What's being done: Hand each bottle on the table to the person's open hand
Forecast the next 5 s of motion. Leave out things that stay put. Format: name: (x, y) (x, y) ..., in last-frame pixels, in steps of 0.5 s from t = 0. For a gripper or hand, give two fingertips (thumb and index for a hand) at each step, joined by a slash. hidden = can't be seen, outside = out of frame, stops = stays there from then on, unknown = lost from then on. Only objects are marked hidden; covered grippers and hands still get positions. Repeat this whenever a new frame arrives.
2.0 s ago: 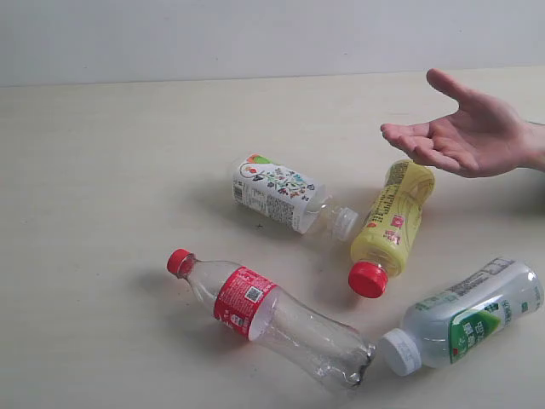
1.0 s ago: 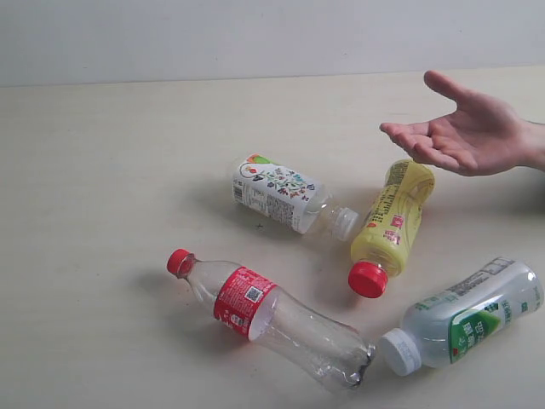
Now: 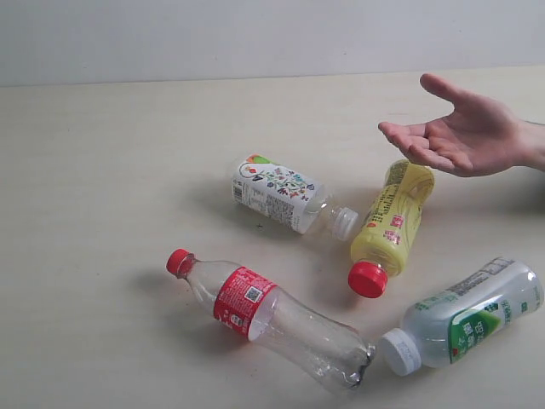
robot's left gripper: outside outside outside (198, 157)/(198, 157) (293, 247)/(265, 314) (306, 269)/(279, 335) (298, 270)/(269, 340) (297, 278)/(270, 351) (296, 290)/(269, 361) (302, 299)/(275, 366) (298, 306)/(278, 355)

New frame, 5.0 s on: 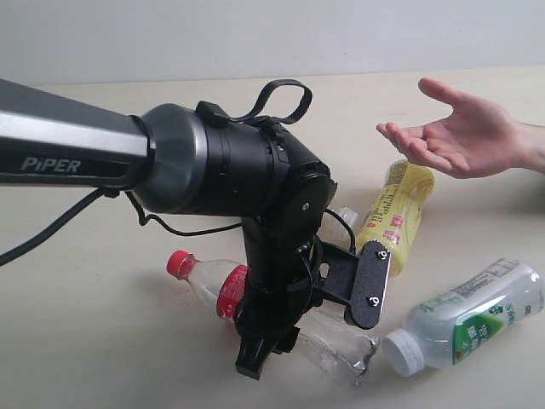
clear cola bottle with red label: (279, 316) (273, 297) (298, 236) (368, 152) (409, 140) (465, 98) (454, 98) (452, 105) (449, 106) (446, 110) (446, 113)
person's hand: (421, 83)/(377, 127) (421, 83)/(376, 128) (420, 84)/(376, 129) (420, 87)/(376, 130) (420, 87)/(376, 130) (423, 86)/(377, 129) (429, 83)/(381, 123) (437, 79)/(383, 122) (445, 72)/(385, 120) (455, 63)/(388, 114) (464, 56)/(393, 108)
robot's left gripper: (298, 306)/(278, 355) (294, 284)/(273, 333) (316, 221)/(319, 276) (357, 136)/(406, 174) (397, 137)/(468, 135) (462, 108)/(523, 77) (455, 107)/(505, 77) (453, 108)/(504, 81) (447, 103)/(509, 73) (437, 89)/(508, 53) (376, 58)/(442, 26)

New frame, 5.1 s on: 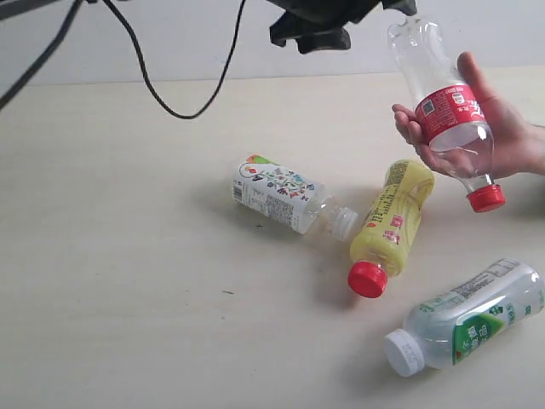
clear cola bottle with red label: (446, 113) (482, 78) hidden hidden hidden hidden hidden hidden hidden hidden hidden
person's hand: (465, 55)/(394, 107) (507, 27)/(435, 67) outside outside outside outside outside outside outside outside (532, 0)/(509, 13)
robot's left gripper: (362, 39)/(428, 5) (341, 25)/(344, 24) (307, 95)/(307, 95) (232, 171)/(233, 171) (142, 253)/(142, 254) (41, 270)/(41, 272) (46, 351)/(46, 353) (42, 374)/(43, 375) outside outside outside

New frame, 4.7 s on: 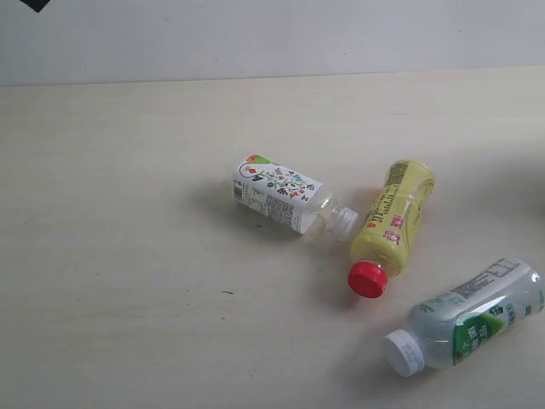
person's hand: outside (532, 0)/(509, 13) (399, 62)/(357, 104) (391, 78)/(347, 123) (392, 79)/(349, 119) (392, 80)/(350, 116) (400, 70)/(351, 112) stops
robot's left gripper: outside outside (222, 36)/(222, 36) (183, 47)/(186, 83) (273, 80)/(268, 123) (279, 137)/(255, 183) (280, 133)/(259, 180) (285, 153)/(261, 199) (305, 148)/(280, 193) (312, 145)/(290, 191) (313, 147)/(289, 202)

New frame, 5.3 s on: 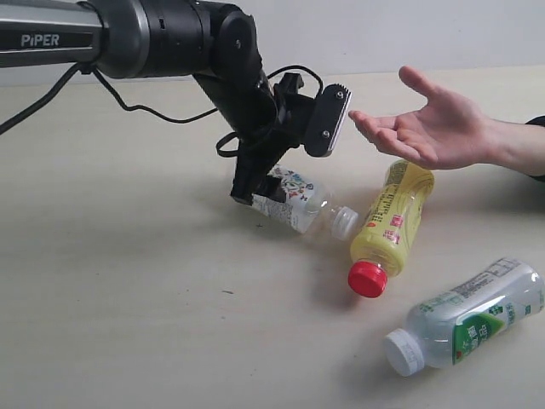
clear bottle with white floral label: (290, 198) (298, 194) (298, 196) (295, 198) (289, 169) (281, 134) (292, 106) (376, 106) (439, 104) (420, 96) (419, 91)
robot's left gripper: (314, 147)/(289, 200) (310, 157)/(284, 207) (305, 164)/(277, 212) (302, 170)/(277, 210) (282, 144)/(256, 187) (259, 84)/(244, 137) (266, 95)/(297, 140) (349, 117)/(426, 115) (430, 140)/(505, 118) (407, 122)/(471, 97) (407, 121)/(471, 100)

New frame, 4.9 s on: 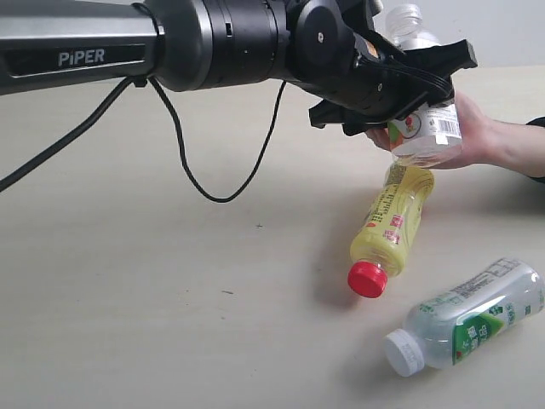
clear bottle with white floral label: (419, 92) (421, 88) (422, 88) (424, 96) (455, 75) (504, 33) (534, 9) hidden hidden hidden hidden
person's hand: (409, 77)/(355, 117) (410, 76)/(354, 115) (414, 75)/(357, 113) (426, 70)/(364, 109) (450, 50)/(392, 82) (483, 19)/(435, 38) (502, 0)/(461, 12) outside outside outside outside
robot's left gripper: (407, 122)/(471, 100) (408, 119)/(472, 97) (409, 115)/(473, 92) (408, 115)/(475, 91) (404, 107)/(474, 81) (378, 53)/(422, 34) (313, 41)/(314, 41) (262, 82)/(263, 83) (106, 202)/(106, 202) (85, 275)/(86, 275) (22, 232)/(23, 232)

